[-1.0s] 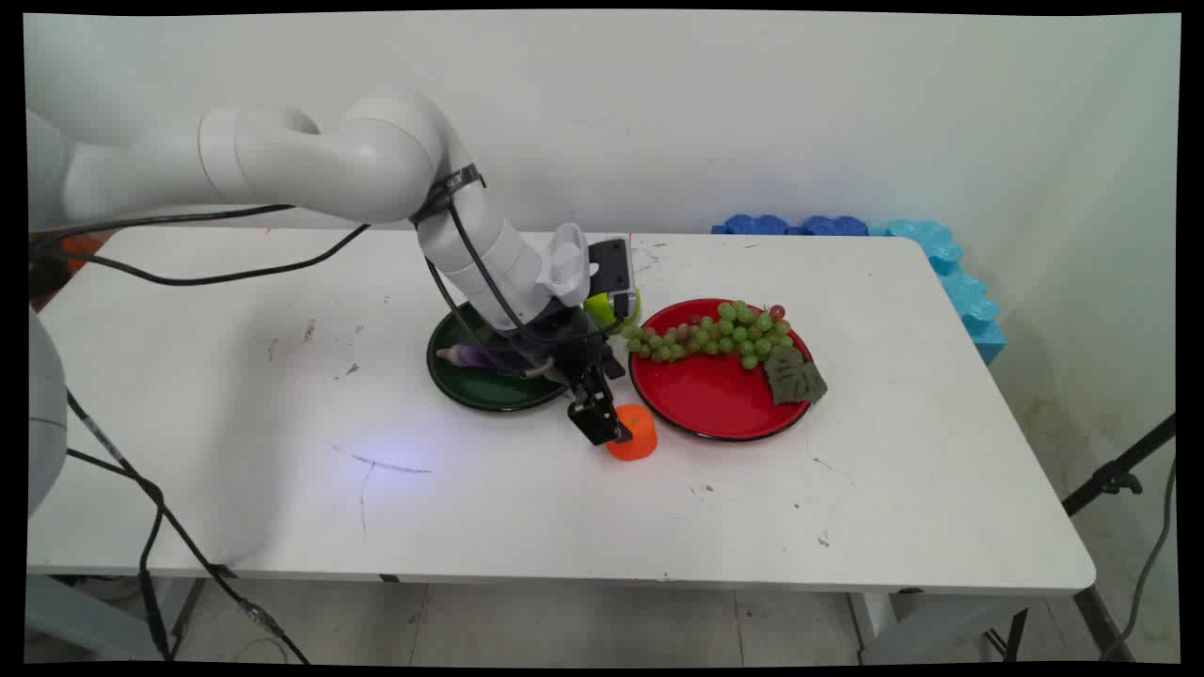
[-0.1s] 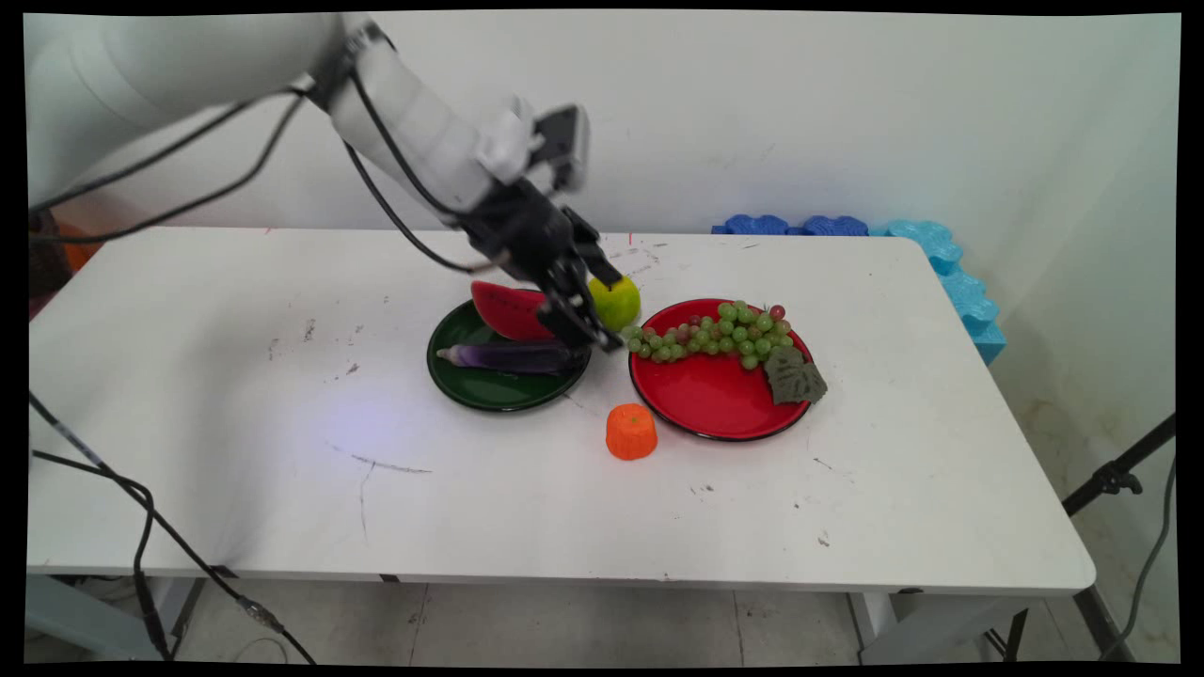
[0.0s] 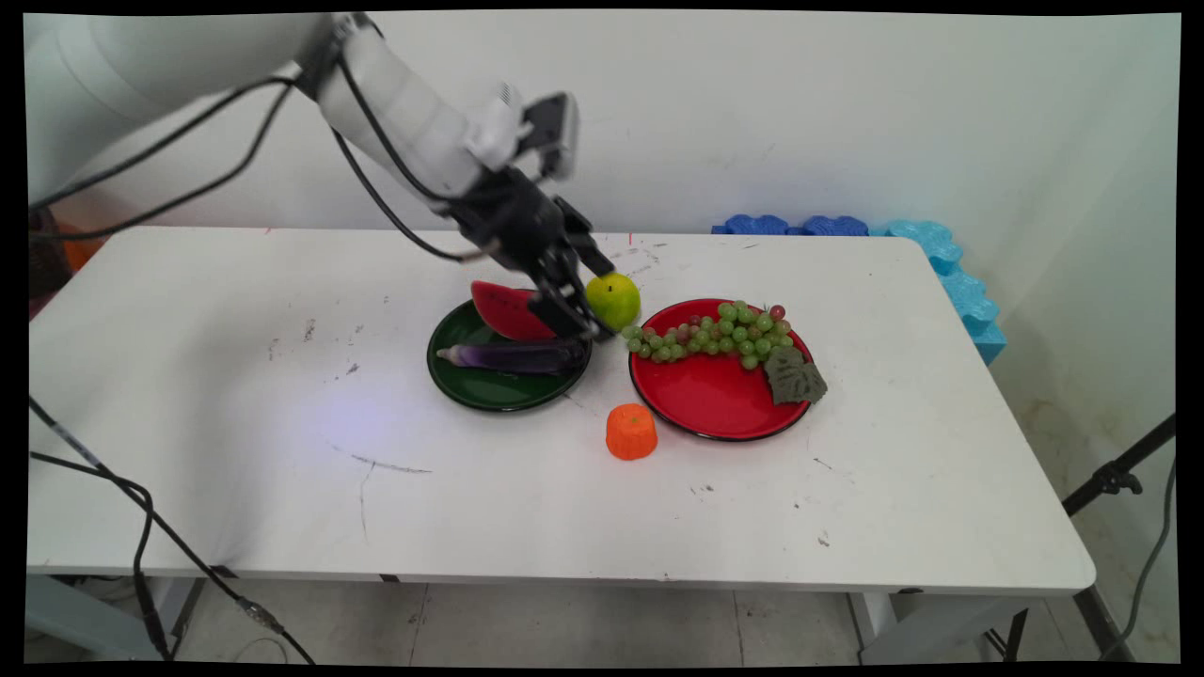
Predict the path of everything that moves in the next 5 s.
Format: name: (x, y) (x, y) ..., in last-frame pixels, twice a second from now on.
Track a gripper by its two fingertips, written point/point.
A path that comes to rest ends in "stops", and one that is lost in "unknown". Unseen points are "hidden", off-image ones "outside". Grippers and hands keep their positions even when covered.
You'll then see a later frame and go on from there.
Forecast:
purple eggplant: (514, 355) (514, 355) (514, 355) (514, 355) (514, 355) (508, 355) (504, 357) (517, 329) (554, 335) (594, 361) (636, 436)
black robot gripper: (600, 337)/(609, 271) (536, 322)/(548, 260) (504, 354)/(525, 297) (494, 369)/(513, 315) (491, 374)/(508, 329) (484, 371)/(496, 343) (480, 372)/(491, 346) (490, 344)/(502, 320) (526, 353)/(536, 327) (562, 380)/(572, 350) (609, 455)/(615, 427)

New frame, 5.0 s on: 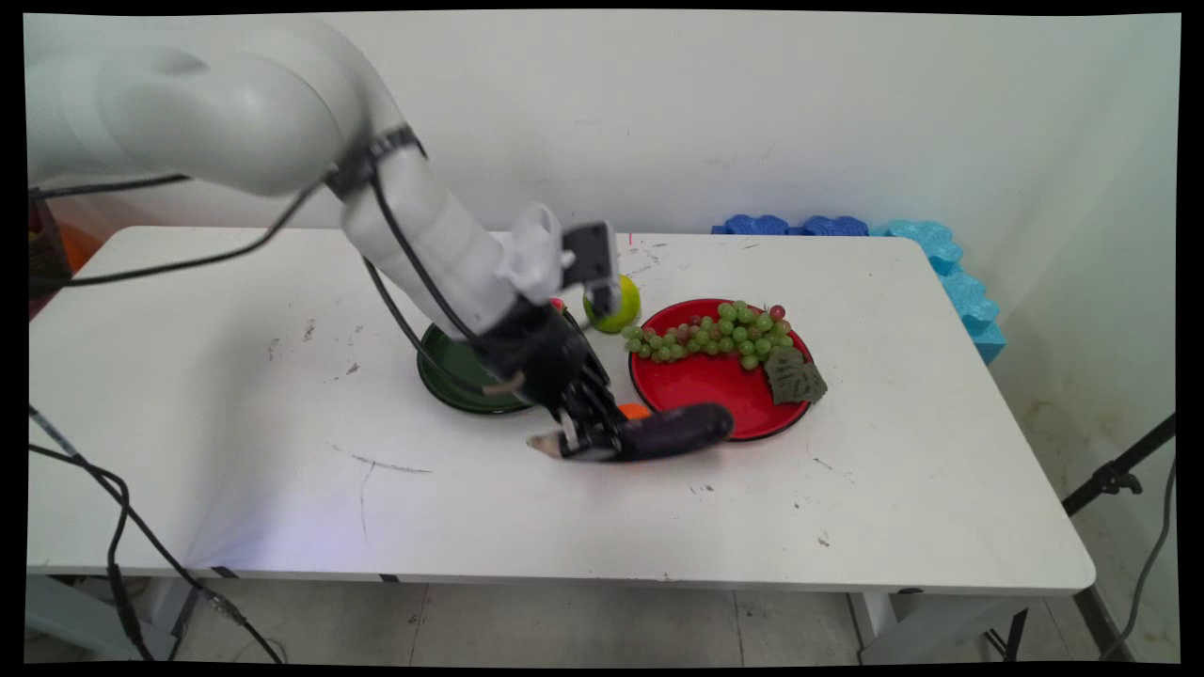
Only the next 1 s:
purple eggplant: (636, 436) (659, 479) (664, 496)
black robot gripper: (609, 455)/(615, 427) (634, 497)/(638, 467) (641, 515)/(645, 485)

